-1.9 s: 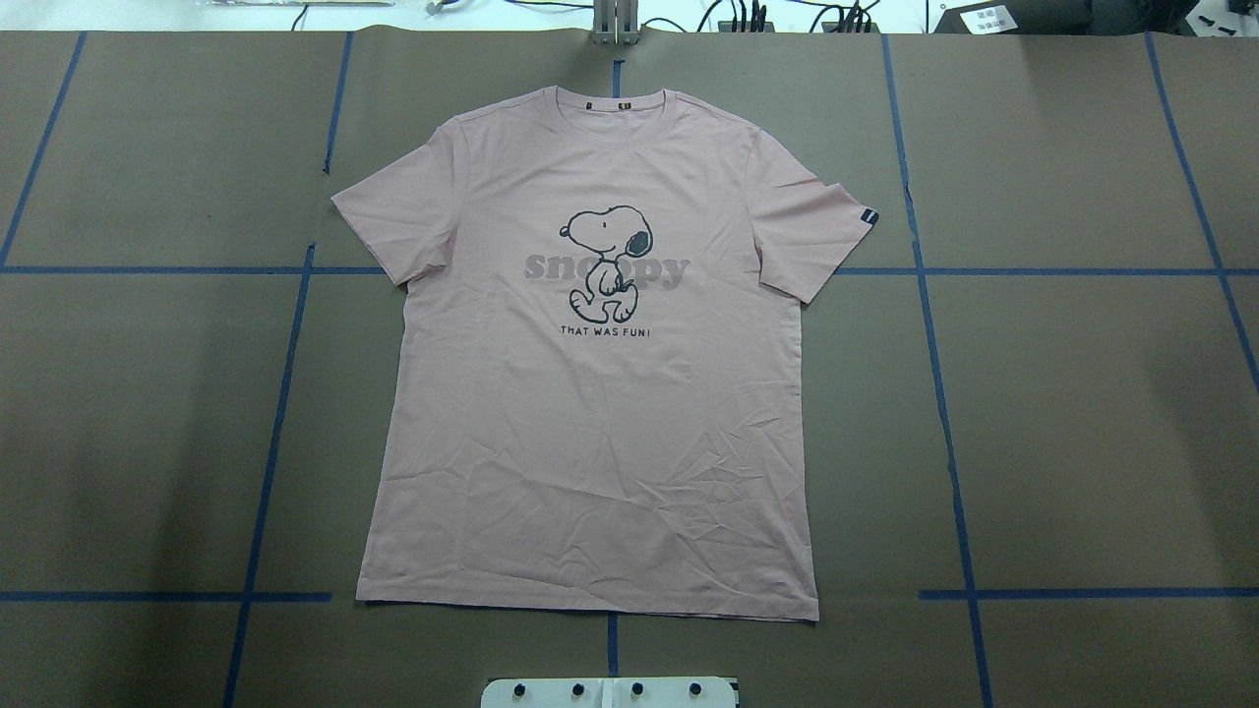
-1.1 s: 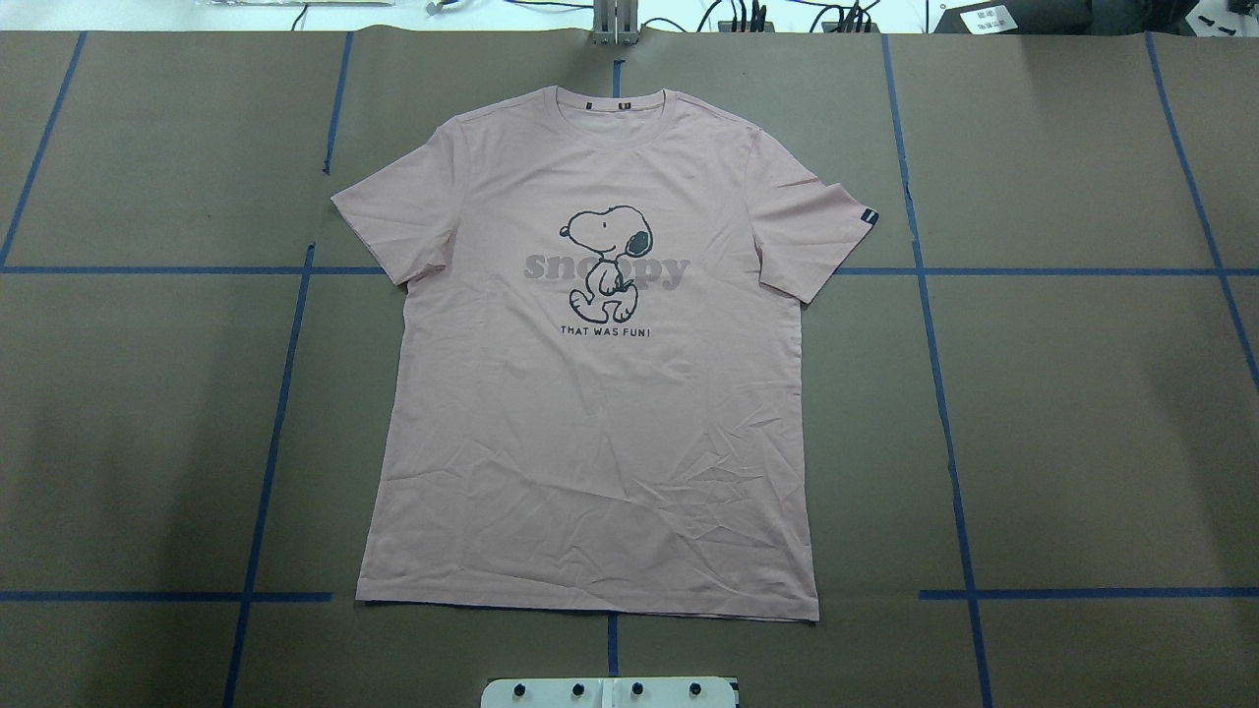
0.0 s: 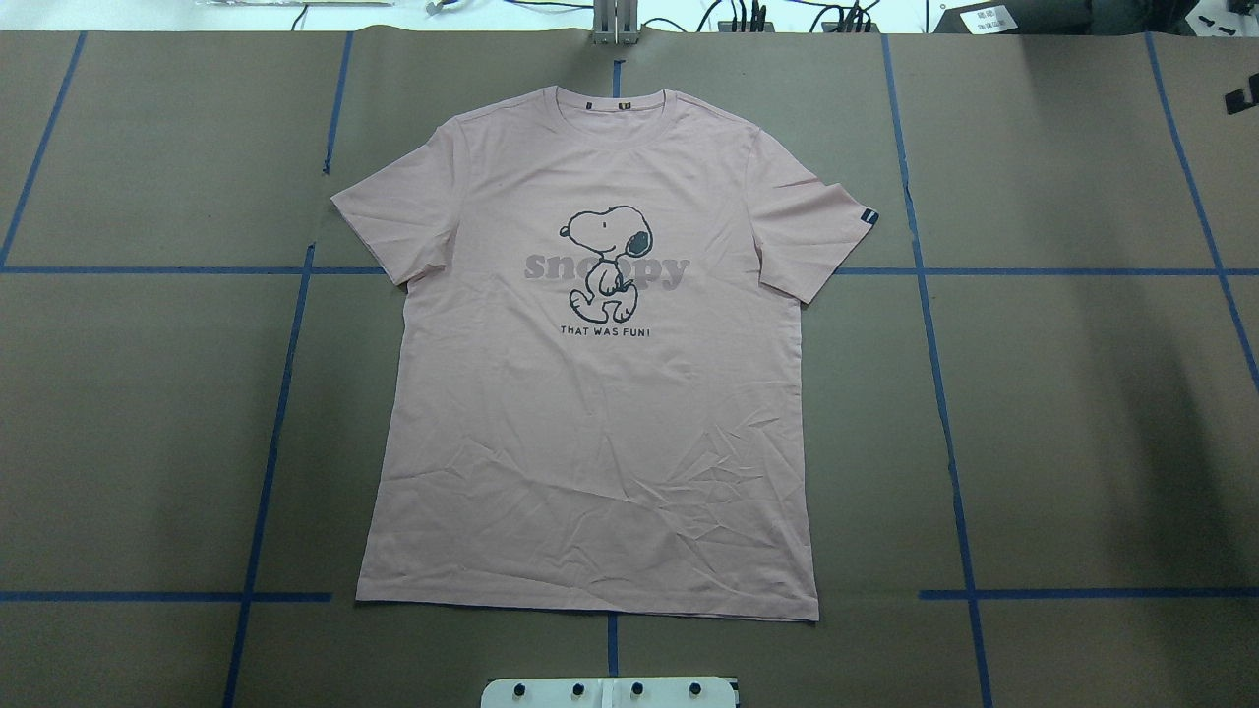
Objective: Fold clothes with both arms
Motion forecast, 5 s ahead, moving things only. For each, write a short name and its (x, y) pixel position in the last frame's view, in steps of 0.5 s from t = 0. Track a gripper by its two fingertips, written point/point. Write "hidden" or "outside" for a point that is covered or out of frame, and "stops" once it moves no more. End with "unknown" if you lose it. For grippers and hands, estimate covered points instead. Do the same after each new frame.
robot's left gripper: outside outside outside/(13, 55) stops
robot's right gripper: (1219, 107)/outside (969, 119)/(1038, 116) (875, 179)/(936, 178) (855, 211)/(899, 209) (851, 218)/(889, 216) (851, 218)/(883, 217) (865, 220)/(865, 220) (854, 210)/(854, 210) (806, 184)/(807, 184) (729, 185)/(729, 185) (697, 193)/(715, 193)

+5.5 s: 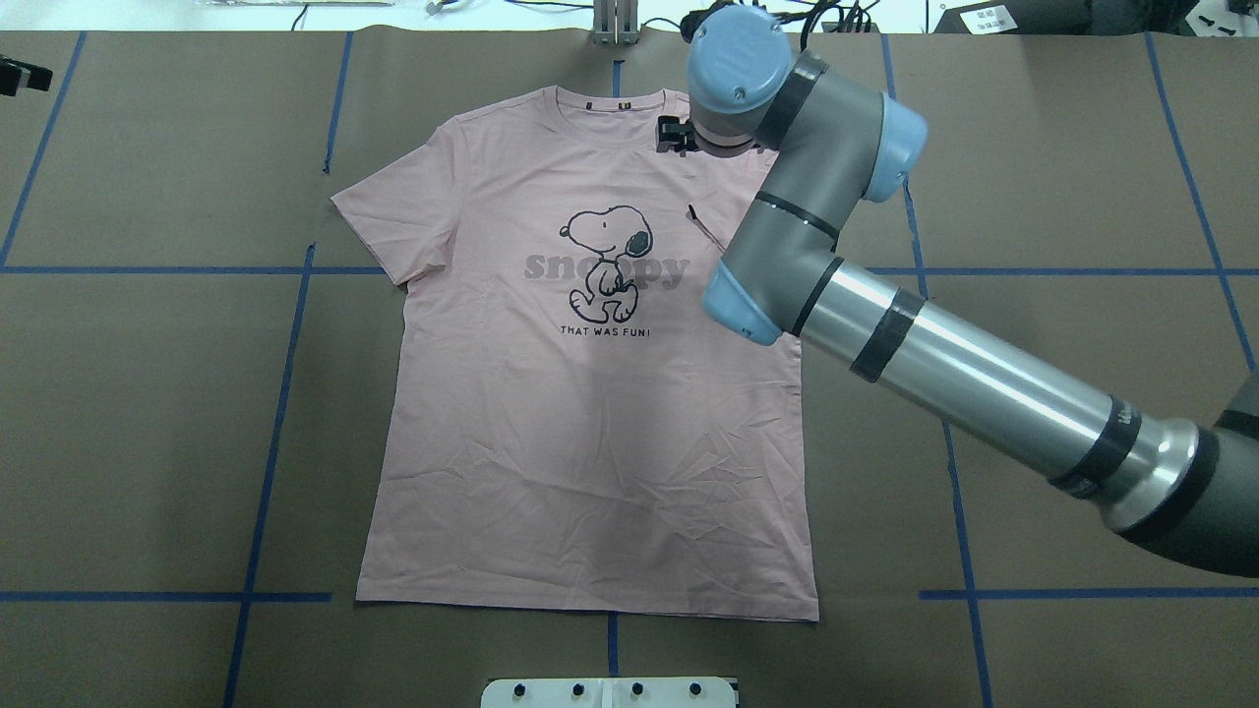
robot's left gripper: outside/(55, 81) (136, 89)/(197, 107) (273, 154)/(315, 155) (323, 198)/(358, 198) (329, 203)/(359, 202) (341, 203)/(349, 203) (363, 187)/(364, 187) (421, 170)/(421, 170) (481, 171)/(481, 171) (492, 165)/(523, 167) (466, 200)/(539, 204)
robot's right gripper: (687, 149)/(756, 145) (808, 102)/(879, 91) (881, 109)/(948, 94) (889, 114)/(955, 100) (891, 115)/(957, 101) (893, 118)/(959, 104) (894, 119)/(960, 105) (895, 119)/(961, 105) (893, 119)/(960, 105) (886, 115)/(953, 103) (811, 177)/(882, 177)

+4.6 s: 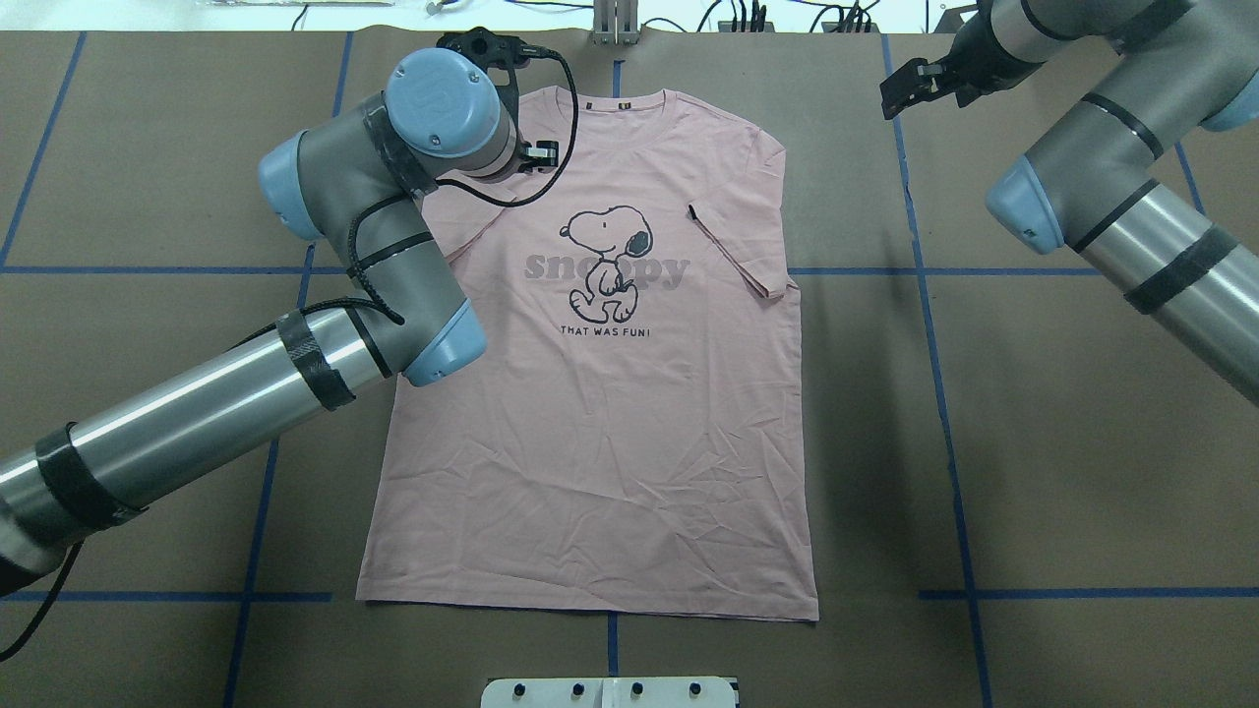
robot's left gripper: (491, 166)/(529, 169) (463, 208)/(536, 212) (424, 354)/(498, 356) (395, 502)/(464, 494) (362, 564)/(419, 556) (359, 582)/(409, 576) (351, 584)/(401, 579) (365, 586)/(391, 583) (379, 586)/(381, 585) stops
robot's right gripper: (882, 115)/(950, 104) (801, 194)/(872, 196) (775, 411)/(850, 427) (757, 540)/(818, 562) (757, 550)/(818, 572) (757, 551)/(818, 573) (756, 550)/(817, 572) (757, 550)/(818, 572) (758, 551)/(819, 572) (772, 560)/(817, 578) (780, 587)/(826, 604)

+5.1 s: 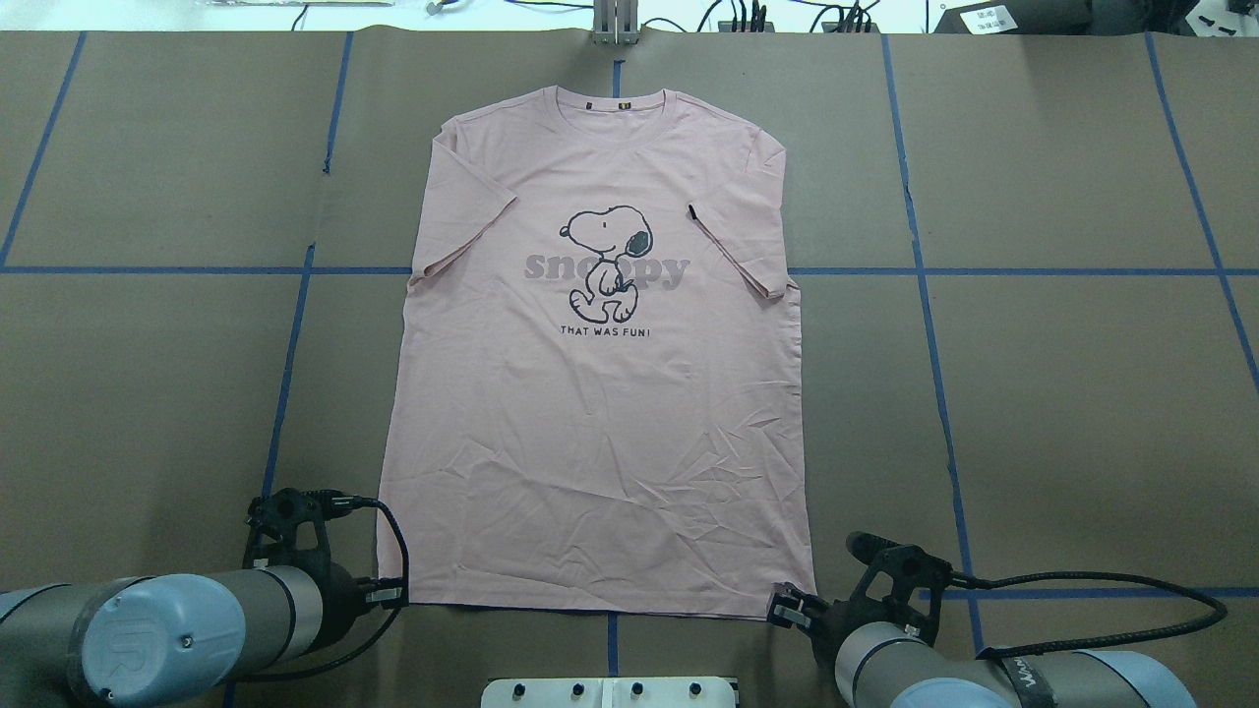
pink Snoopy T-shirt: (600, 362) (600, 362) (600, 362) (600, 362) (600, 362) (600, 362) (602, 370) (602, 410) (596, 445) (590, 370) (590, 345)
robot's left gripper: (388, 586)/(390, 586) (389, 586)/(391, 586) (389, 586)/(391, 586) (390, 586)/(392, 586) (391, 587)/(393, 587) (392, 587)/(394, 587) (402, 588)/(404, 587) (376, 632)/(379, 632) (376, 563)/(379, 563) (391, 388)/(394, 388) (379, 275)/(381, 275)
robot's right gripper: (785, 592)/(830, 608) (796, 601)/(841, 617) (797, 607)/(838, 621) (793, 609)/(831, 622) (794, 610)/(828, 623) (804, 608)/(810, 610) (806, 588)/(807, 589) (853, 592)/(854, 592) (870, 577)/(872, 577) (804, 384)/(806, 384) (787, 254)/(788, 254)

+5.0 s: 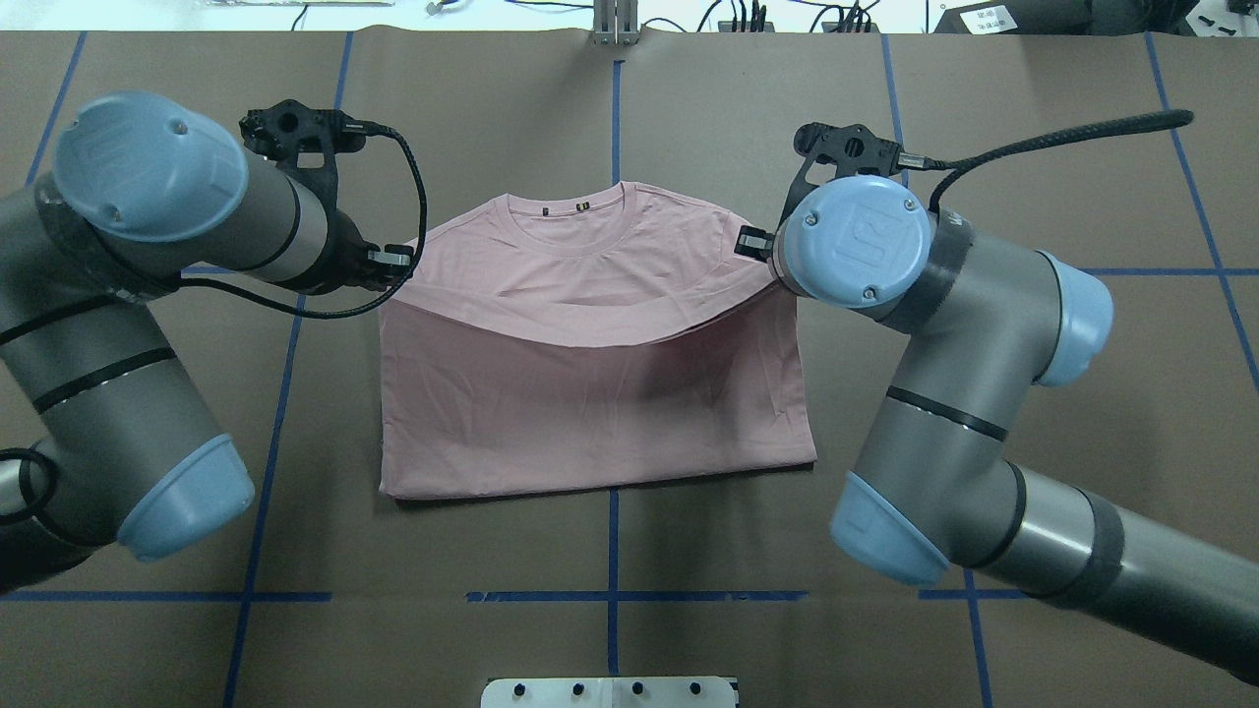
pink Snoopy T-shirt: (590, 346) (581, 334) (576, 321) (576, 321) (576, 321) (576, 321) (576, 321) (564, 321) (530, 313) (485, 273) (448, 237)
robot's left gripper: (380, 280)/(382, 280) (377, 233)/(379, 233) (364, 220)/(381, 223) (339, 210)/(403, 224) (321, 317)/(390, 322) (366, 419)/(416, 416) (382, 441)/(417, 440) (369, 445)/(370, 445) (304, 343)/(305, 343) (294, 185)/(295, 185) (285, 101)/(287, 102)
robot's right gripper: (789, 259)/(790, 259) (765, 211)/(766, 211) (755, 186)/(773, 189) (739, 173)/(806, 177) (749, 178)/(818, 181) stops

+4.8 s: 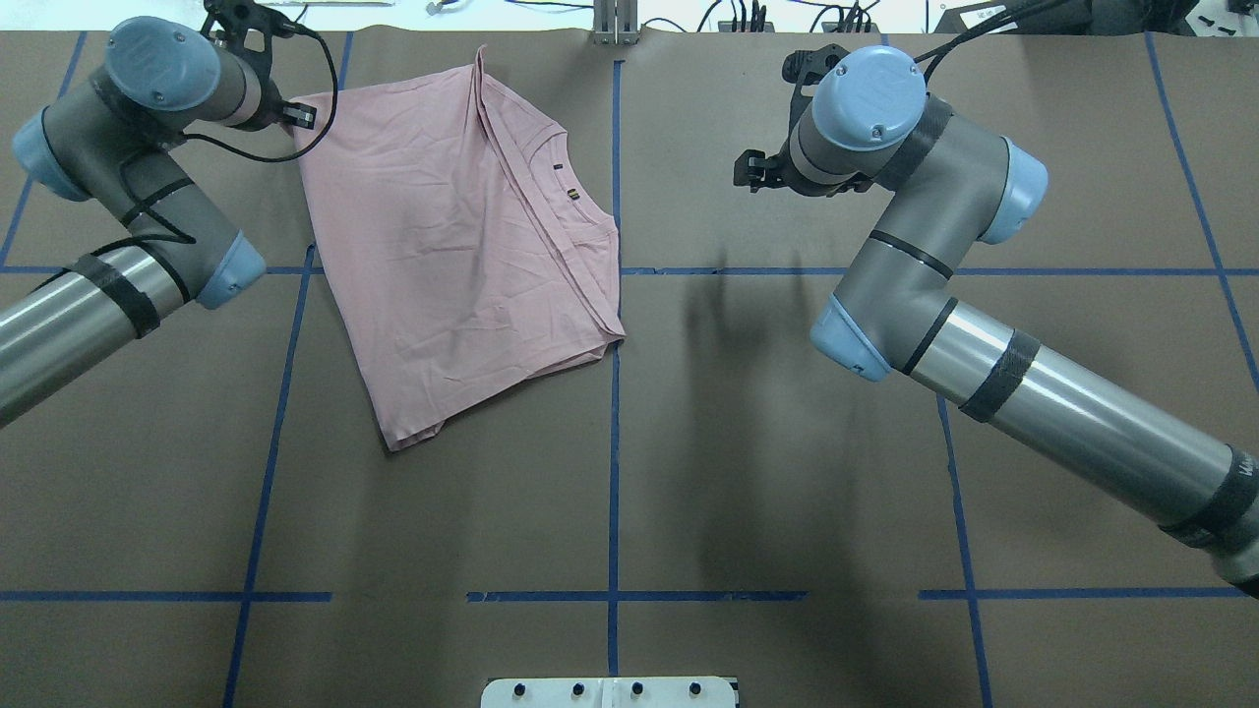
pink Snoopy T-shirt: (450, 238) (442, 237) (439, 236) (439, 236) (439, 236) (439, 236) (439, 236) (439, 236) (443, 236) (499, 289) (556, 342)
robot's left gripper: (289, 115)/(290, 115) (274, 93)/(299, 102) (252, 85)/(314, 107) stops
robot's right gripper: (754, 186)/(823, 190) (734, 182)/(804, 187) (636, 201)/(685, 214) (582, 237)/(620, 246) (571, 269)/(602, 275) (576, 274)/(603, 278) (581, 275)/(608, 279) (585, 278)/(607, 281) (597, 277)/(598, 277) (628, 299)/(630, 299) (696, 419)/(697, 419)

